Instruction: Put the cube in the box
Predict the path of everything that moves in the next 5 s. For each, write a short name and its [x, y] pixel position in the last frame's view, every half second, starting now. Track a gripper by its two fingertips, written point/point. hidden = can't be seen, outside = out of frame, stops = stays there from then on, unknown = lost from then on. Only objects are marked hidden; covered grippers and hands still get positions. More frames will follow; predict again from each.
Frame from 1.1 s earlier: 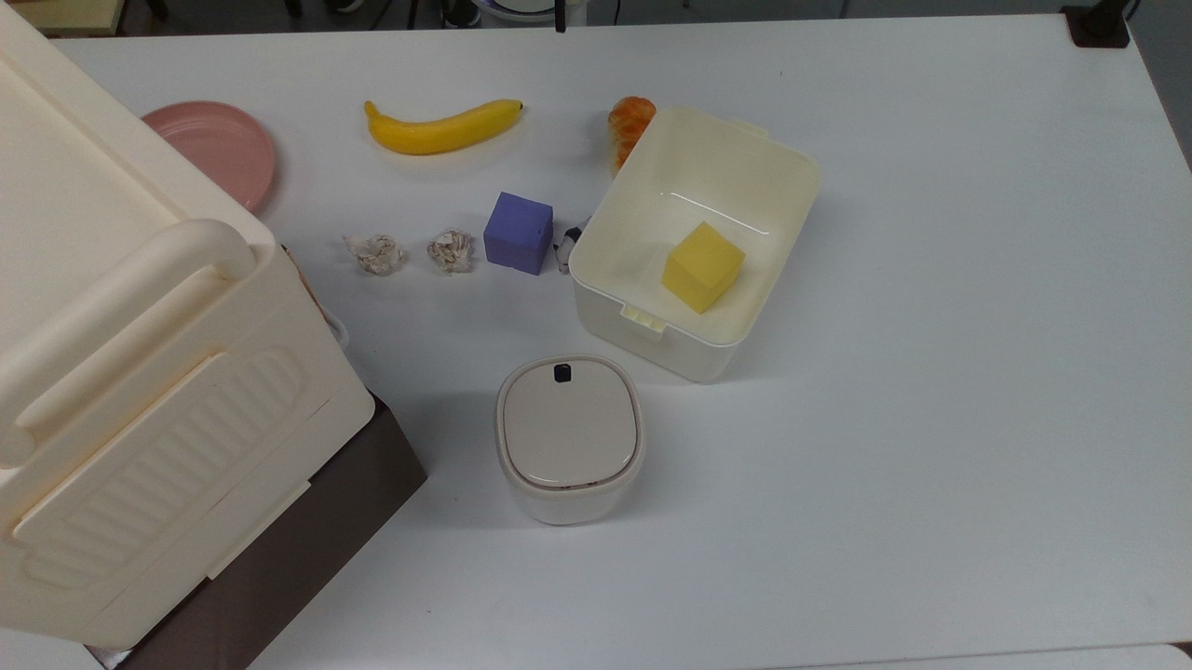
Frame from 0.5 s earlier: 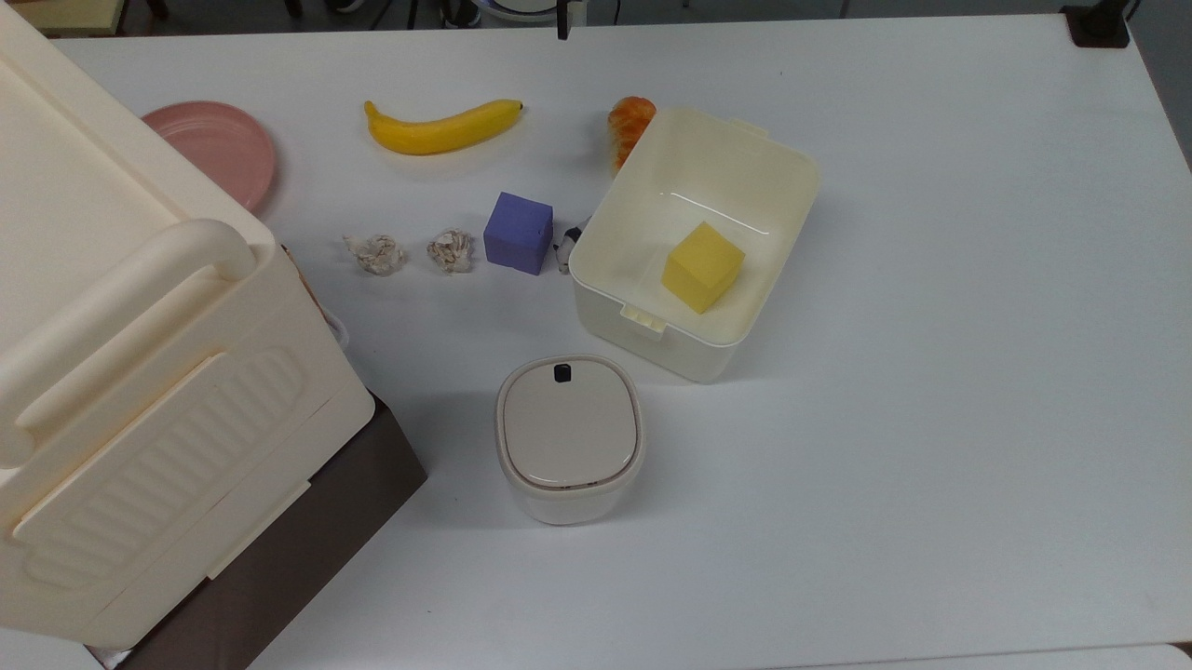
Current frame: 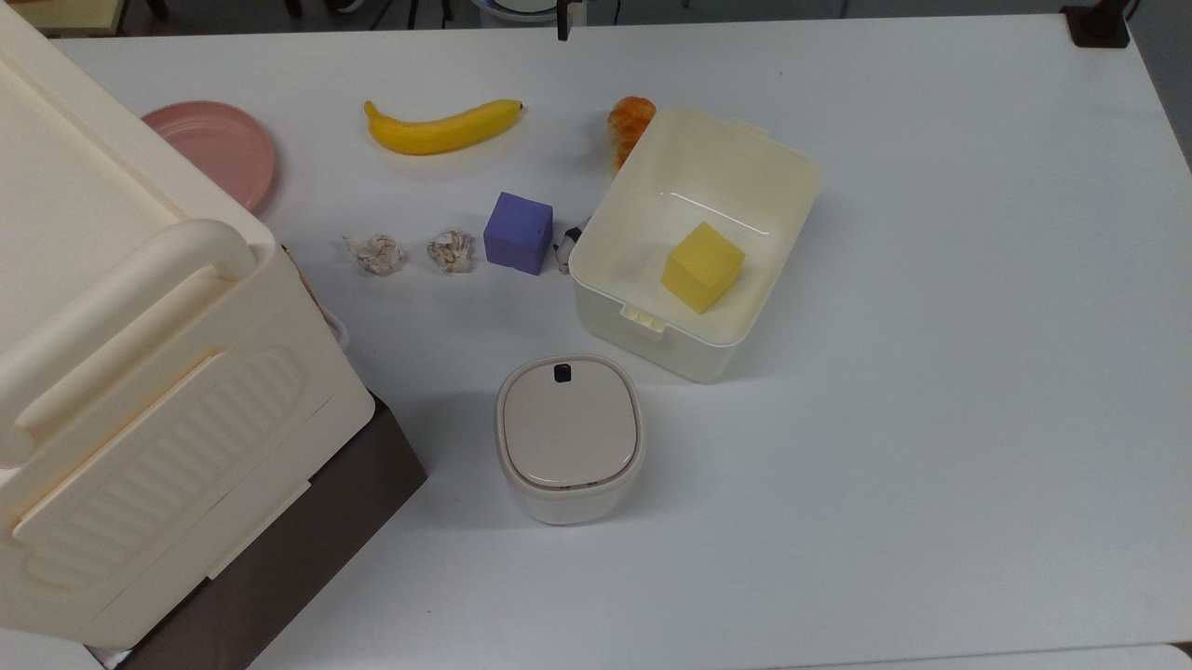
gripper: [457, 16]/[558, 32] [446, 60]/[542, 78] [420, 82]/[510, 100] [448, 174]/[530, 189] [479, 210]/[555, 231] [498, 223]/[568, 250] [495, 224]/[565, 250] [494, 225]/[565, 251] [492, 225]/[562, 252] [483, 224]/[553, 252] [484, 232]/[545, 257]

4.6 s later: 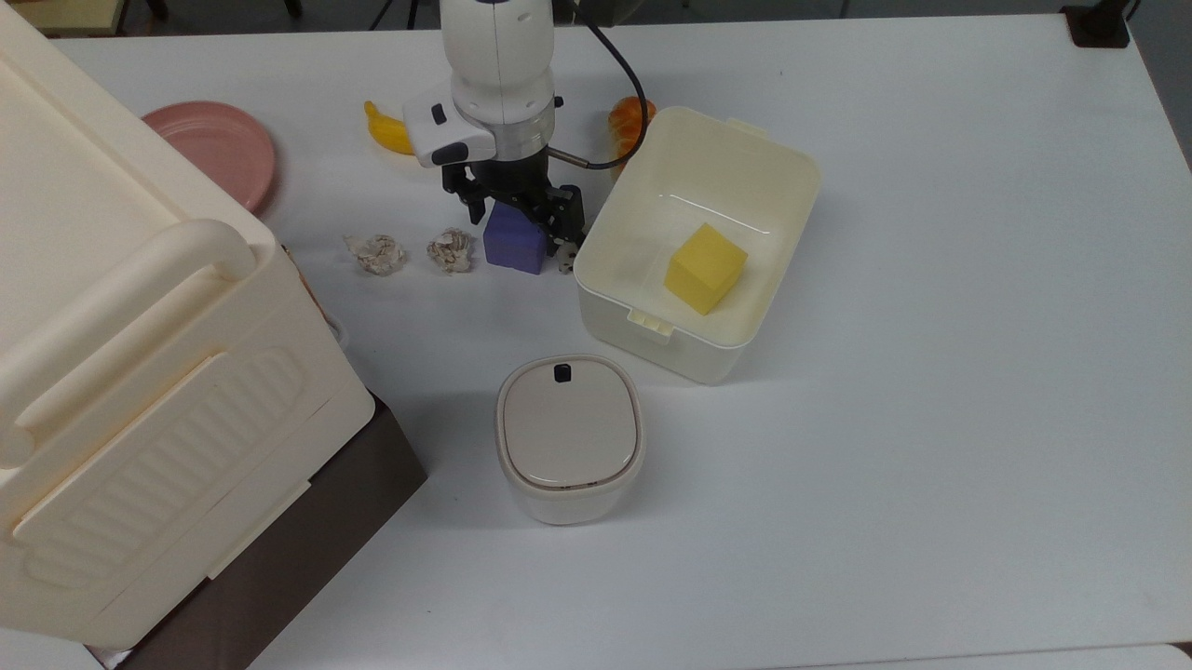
purple cube: [518, 233] [518, 234] [513, 240] [548, 221] [638, 190] [673, 242] [645, 301] stops
gripper: [482, 224]/[552, 252] [490, 238]/[538, 257] [491, 244]/[533, 261] [485, 215]/[535, 231] [642, 183]/[700, 189] [646, 166]/[742, 176] [636, 159]/[733, 171] [479, 36]/[579, 56] [408, 4]/[509, 24] [402, 17]/[503, 34] [421, 35]/[522, 49]

